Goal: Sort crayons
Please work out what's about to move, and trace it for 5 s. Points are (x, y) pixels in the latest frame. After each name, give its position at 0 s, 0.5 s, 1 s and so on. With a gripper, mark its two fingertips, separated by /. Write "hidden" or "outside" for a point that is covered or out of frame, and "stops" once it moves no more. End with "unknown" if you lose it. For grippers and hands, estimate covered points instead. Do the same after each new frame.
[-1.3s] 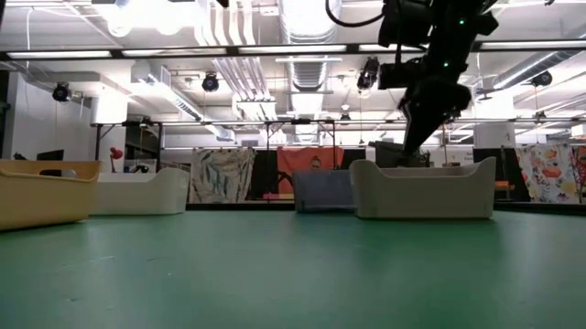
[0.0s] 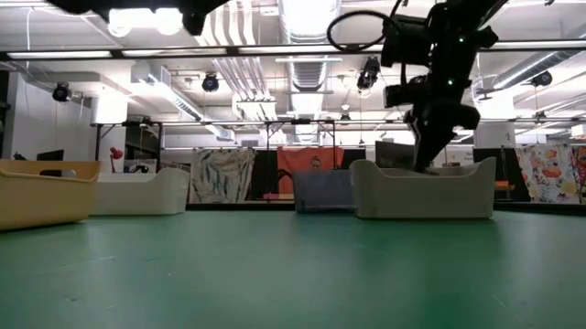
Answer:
robot's left gripper: outside outside outside (162, 10)/(162, 10) (153, 14)/(153, 14) (154, 30)/(154, 30) (156, 43)/(156, 43) (163, 75)/(163, 75) (167, 87)/(167, 87) (169, 92)/(169, 92) (171, 94)/(171, 94)
robot's right gripper: (416, 170)/(416, 170) (411, 185)/(411, 185) (394, 170)/(393, 170) (394, 100)/(392, 102) (425, 37)/(422, 41) (449, 34)/(445, 38) (460, 64)/(455, 66) (462, 83)/(456, 86) (462, 84)/(456, 87) (465, 78)/(459, 83) (460, 95)/(456, 98)

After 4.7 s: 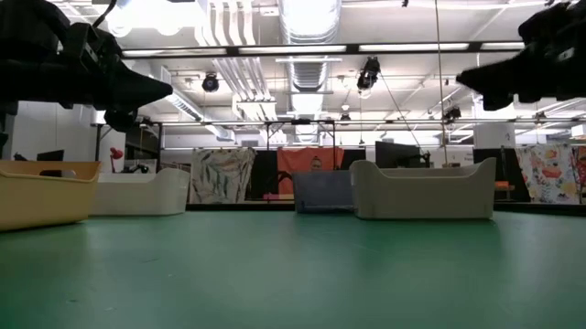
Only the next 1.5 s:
robot's left gripper: (170, 91)/(170, 91) (171, 96)/(171, 96) (172, 101)/(172, 101) (173, 106)/(173, 106)
robot's right gripper: (463, 86)/(458, 89) (454, 97)/(452, 101) (454, 100)/(452, 103) (454, 102)/(451, 105)

